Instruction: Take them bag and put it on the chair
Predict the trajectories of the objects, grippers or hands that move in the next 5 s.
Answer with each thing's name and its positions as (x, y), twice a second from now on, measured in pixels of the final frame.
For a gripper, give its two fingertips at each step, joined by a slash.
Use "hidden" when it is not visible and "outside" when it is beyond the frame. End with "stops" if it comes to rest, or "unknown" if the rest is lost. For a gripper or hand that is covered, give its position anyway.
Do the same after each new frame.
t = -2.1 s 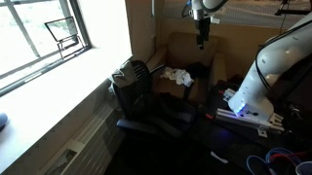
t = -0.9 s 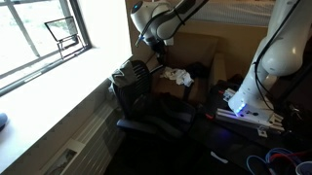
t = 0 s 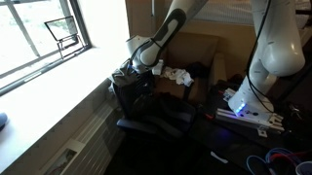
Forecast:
gripper: (155, 88)/(153, 96) (156, 100)/(152, 108) (158, 109)/(154, 117) (153, 112)/(147, 119) (155, 114)/(149, 122) (159, 118)/(153, 126) (158, 119)/(154, 126) (156, 121)/(155, 124) (147, 116)/(146, 117) (142, 103)/(141, 103) (144, 98)/(143, 98)

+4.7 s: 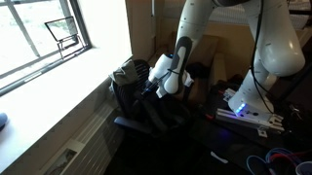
black backpack: (161, 113) (158, 110) (157, 106) (157, 102) (164, 92) (180, 77) (190, 70) (195, 66) (197, 68) (199, 70) (197, 72)
gripper: (143, 98)/(142, 99) (142, 91)/(141, 91) (147, 64)/(146, 64) (151, 61)/(150, 60) (169, 36)/(168, 35) (186, 23)/(185, 21) (195, 17)/(194, 16) (220, 24)/(220, 22) (222, 38)/(222, 37) (225, 54)/(225, 53) (228, 74)/(229, 74)

